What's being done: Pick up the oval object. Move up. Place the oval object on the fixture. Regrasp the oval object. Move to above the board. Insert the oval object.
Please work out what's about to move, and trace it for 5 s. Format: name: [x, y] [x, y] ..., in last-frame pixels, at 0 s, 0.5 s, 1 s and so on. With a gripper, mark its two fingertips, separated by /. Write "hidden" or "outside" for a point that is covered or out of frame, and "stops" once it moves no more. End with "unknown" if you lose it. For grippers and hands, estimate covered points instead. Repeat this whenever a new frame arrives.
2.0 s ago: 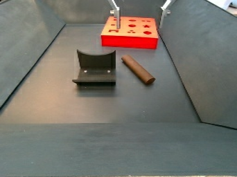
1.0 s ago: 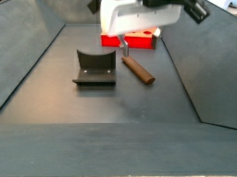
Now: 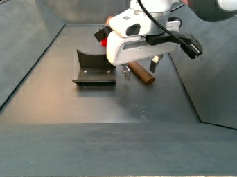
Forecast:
brown oval peg: [138, 69] [137, 70] [137, 70] [136, 69] [136, 68] [137, 60] [138, 47] [138, 34] [132, 29] [126, 24] [118, 20]
gripper: [129, 79]/[150, 72] [132, 81]/[153, 74] [138, 79]/[148, 76] [136, 79]/[146, 76] [136, 79]/[145, 76] [138, 68]/[148, 65] [139, 56]/[149, 54] [141, 39]/[153, 37] [141, 25]/[154, 23] [123, 27]/[136, 27] [110, 28]/[123, 28]

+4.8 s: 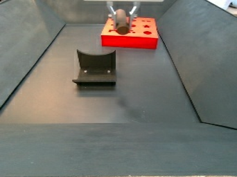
brown oval peg: [122, 21] [113, 19] [104, 16] [94, 13] [95, 21] hidden hidden hidden hidden [95, 57] [95, 57]
gripper: [116, 28]/[128, 28] [104, 28]/[117, 28] [90, 22]/[105, 22] [86, 23]/[102, 23] [87, 26]/[102, 26] [90, 50]/[103, 49] [90, 69]/[102, 69] [82, 71]/[108, 70] [77, 55]/[106, 55] [78, 42]/[110, 41] [95, 42]/[126, 41]

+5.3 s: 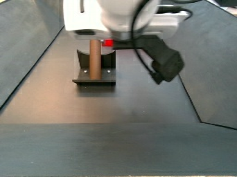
gripper: [105, 42]/[136, 41] [119, 41]/[146, 45] [122, 37]/[145, 42] [124, 39]/[142, 43] [125, 42]/[139, 42] [129, 44]/[135, 37] [133, 46]/[133, 35] [134, 46]/[134, 35] [129, 45]/[131, 34] [118, 45]/[119, 34] [110, 45]/[108, 35]

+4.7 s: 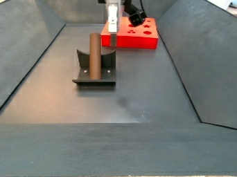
brown oval peg: [95, 57] [95, 57] [95, 57] [93, 46] [91, 35] [88, 19] [86, 7] hidden hidden hidden hidden
gripper: [114, 45]/[114, 34] [107, 45]/[104, 35] [102, 46]/[99, 35] [99, 43]/[97, 38] [96, 26]/[94, 20] [95, 5]/outside outside outside outside outside outside

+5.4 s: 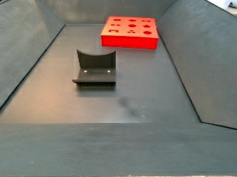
brown oval peg: hidden hidden hidden hidden [130, 1] [130, 2] [130, 3] [130, 4] [130, 5] [131, 6] [131, 7]

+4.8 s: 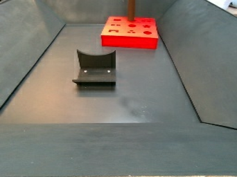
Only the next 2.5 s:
brown oval peg: [131, 7] [131, 7] [133, 8] [136, 8] stops

